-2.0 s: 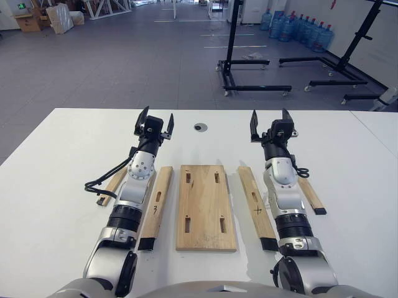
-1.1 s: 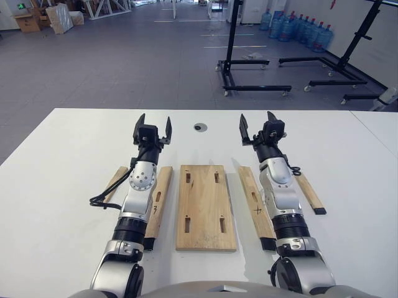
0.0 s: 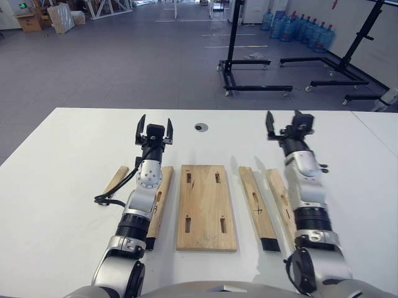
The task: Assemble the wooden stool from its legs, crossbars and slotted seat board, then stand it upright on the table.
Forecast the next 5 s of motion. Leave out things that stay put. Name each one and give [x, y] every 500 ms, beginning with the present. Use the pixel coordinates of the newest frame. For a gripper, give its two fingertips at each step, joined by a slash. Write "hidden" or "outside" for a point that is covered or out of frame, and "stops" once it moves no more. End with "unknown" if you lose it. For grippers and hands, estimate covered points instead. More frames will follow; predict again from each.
short wooden crossbar: hidden [308, 193] [308, 193] [291, 195] [311, 155] [200, 138] [199, 135] [199, 133] [200, 131] [200, 128] [150, 125]
left gripper: [146, 114]/[169, 118] [147, 119]/[173, 122] [147, 119]/[173, 123] [146, 119]/[172, 122] [147, 118]/[172, 120] [194, 112]/[199, 110] [193, 119]/[201, 116] [193, 118]/[200, 116] [192, 118]/[198, 117] [192, 116]/[198, 114] [143, 112]/[149, 111]
right gripper: [269, 110]/[296, 110] [308, 179]/[333, 180] [294, 189]/[314, 188] [284, 193]/[294, 191] [302, 155]/[313, 153] [197, 143]/[203, 133] [195, 142]/[202, 132] [197, 141]/[205, 130] [199, 140]/[207, 128] [210, 140]/[219, 125] [260, 118]/[278, 110]

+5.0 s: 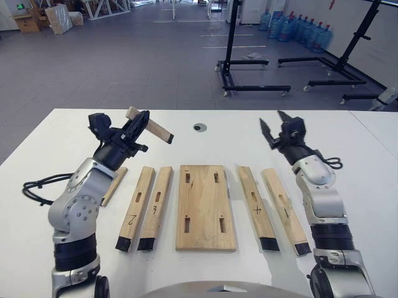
short wooden crossbar: [150, 125] [126, 170] [123, 181] [125, 173] [128, 176] [127, 181] [129, 183] [132, 183] [133, 183] [131, 183] [128, 190]
left gripper: [143, 112]/[149, 111] [122, 156]/[127, 157] [120, 167]/[125, 168] [122, 160]/[127, 160] [125, 162]/[131, 162] [124, 167]/[129, 168] [126, 170]/[132, 170] [129, 169]/[137, 169] [127, 154]/[142, 157] [121, 138]/[143, 143] [127, 161]/[148, 167]
right gripper: [260, 118]/[278, 110] [300, 122]/[322, 121] [298, 125]/[319, 125] [293, 125]/[315, 124] [294, 125]/[315, 125] [294, 126]/[316, 125] [295, 124]/[317, 123] [296, 121]/[317, 120] [296, 121]/[318, 121] [293, 123]/[314, 122] [291, 122]/[313, 121]

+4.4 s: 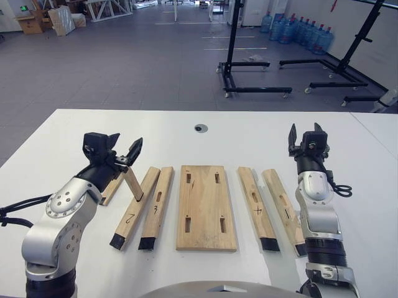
short wooden crossbar: [132, 182] [129, 189] [126, 196] [120, 198] [86, 176] [60, 159] [98, 113] [142, 92] [160, 95] [171, 93] [181, 91]
wooden leg marked 2: [136, 208] [140, 208] [144, 207] [144, 203] [103, 175] [72, 161] [120, 119] [172, 100] [189, 105] [200, 105] [211, 104]
left gripper: [120, 133]/[142, 138] [126, 156]/[147, 162] [132, 180]/[152, 187] [134, 203]/[152, 210] [112, 195]/[124, 198] [100, 181]/[109, 183] [130, 147]/[141, 149] [161, 128]/[174, 130] [170, 129]/[182, 133] [173, 129]/[185, 137] [177, 129]/[188, 140]
right gripper: [294, 123]/[315, 122] [292, 122]/[313, 121] [290, 122]/[312, 121] [288, 122]/[309, 120] [287, 124]/[308, 121] [284, 123]/[305, 121] [267, 109]/[287, 105] [221, 104]/[238, 95] [199, 104]/[214, 92] [202, 99]/[214, 88] [205, 94]/[215, 84]

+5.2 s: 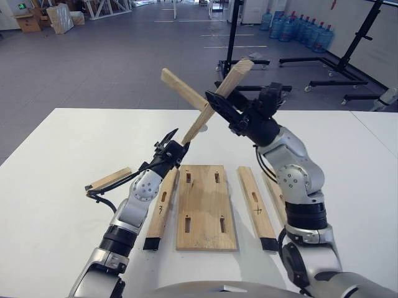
short wooden crossbar: [185, 90] [196, 120] [205, 146] [203, 156] stops
wooden leg marked 2: [215, 104] [226, 129] [235, 150] [236, 157] stops
wooden leg marked 1: [287, 210] [287, 210] [287, 210] [287, 210] [287, 210] [287, 210] [287, 211] [290, 211] [291, 190] [290, 81] [219, 123]
slotted wooden seat board: [205, 207] [205, 207] [204, 208] [201, 214] [198, 218] stops
left gripper: [178, 129]/[190, 142] [153, 120]/[171, 126] [131, 114]/[155, 114] [125, 114]/[148, 112] [124, 115]/[146, 112] [116, 115]/[141, 113] [101, 115]/[130, 114] [98, 123]/[127, 120] [103, 126]/[131, 122] [144, 109]/[164, 112] [182, 123]/[192, 140]
right gripper: [206, 92]/[215, 83] [216, 122]/[223, 110] [225, 148]/[229, 134] [227, 157]/[227, 142] [228, 152]/[229, 141] [247, 143]/[258, 132] [287, 136]/[309, 137] [283, 175]/[302, 175] [281, 185]/[298, 183] [289, 75]/[302, 71] [223, 132]/[226, 117]

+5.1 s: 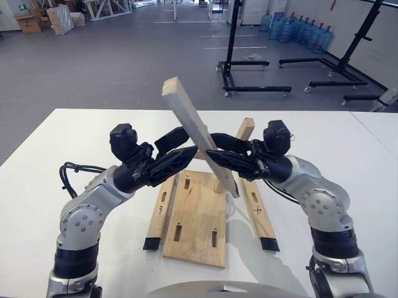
short wooden crossbar: [205, 155] [205, 155] [205, 155] [205, 155] [207, 156] [212, 158] [216, 159] [217, 162] [217, 164] stops
wooden leg marked 2: [234, 156] [234, 156] [234, 156] [236, 156] [239, 157] [243, 160] [247, 162] [248, 164] [249, 166] stops
wooden leg marked 1: [201, 138] [191, 148] [188, 154] [169, 159] [159, 154] [162, 143] [166, 137] [171, 145] [176, 154] [181, 160] [185, 158]
slotted wooden seat board: [198, 218] [198, 218] [198, 218] [198, 218] [200, 219] [203, 222] [205, 224] [207, 226] [208, 229] [211, 230] [214, 228]
left gripper: [190, 127]/[198, 147] [194, 129]/[198, 144] [194, 133]/[198, 144] [177, 141]/[182, 153] [169, 139]/[172, 152] [171, 129]/[174, 142] [175, 122]/[177, 136] [180, 131]/[181, 145] [186, 140]/[186, 154] [191, 146]/[190, 158] [195, 145]/[194, 156]
right gripper: [206, 151]/[206, 135] [196, 161]/[199, 144] [193, 168]/[197, 148] [216, 149]/[222, 127] [230, 134]/[237, 111] [229, 130]/[234, 106] [229, 129]/[233, 105] [233, 136]/[237, 112] [238, 143]/[241, 120] [240, 151]/[243, 128] [238, 156]/[240, 133]

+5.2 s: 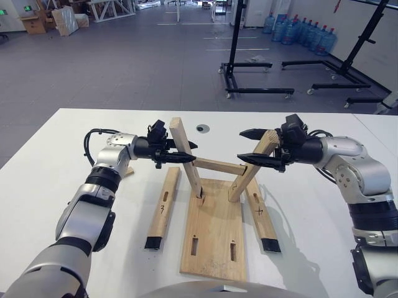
short wooden crossbar: [219, 166] [220, 166] [221, 166] [222, 166] [223, 166] [225, 166] [226, 168] [223, 171] [219, 170] [218, 176] [222, 179]
wooden leg marked 2: [253, 166] [252, 166] [254, 167] [256, 168] [259, 169] [261, 170] [261, 171] [259, 173] [252, 172] [253, 176] [257, 180]
wooden leg marked 1: [187, 158] [186, 158] [187, 162] [188, 165] [188, 165] [187, 165] [185, 166] [185, 166] [185, 166] [185, 166] [190, 169]
slotted wooden seat board: [215, 228] [215, 228] [214, 234] [213, 238] [213, 238] [213, 239] [212, 239] [212, 239] [214, 238] [213, 240] [215, 243]
left gripper: [198, 147]/[197, 158] [198, 153]/[198, 164] [197, 156]/[199, 169] [197, 158]/[200, 174] [197, 159]/[199, 174] [198, 161]/[198, 175] [199, 163]/[197, 175] [198, 163]/[197, 175] [197, 163]/[197, 175] [199, 164]/[196, 176] [203, 168]/[200, 182]
right gripper: [237, 156]/[239, 133] [235, 157]/[237, 135] [232, 155]/[236, 133] [231, 154]/[236, 133] [236, 154]/[239, 139] [241, 156]/[241, 144] [242, 159]/[242, 146] [239, 161]/[239, 148] [232, 160]/[233, 148] [231, 168]/[232, 155] [235, 173]/[236, 159]

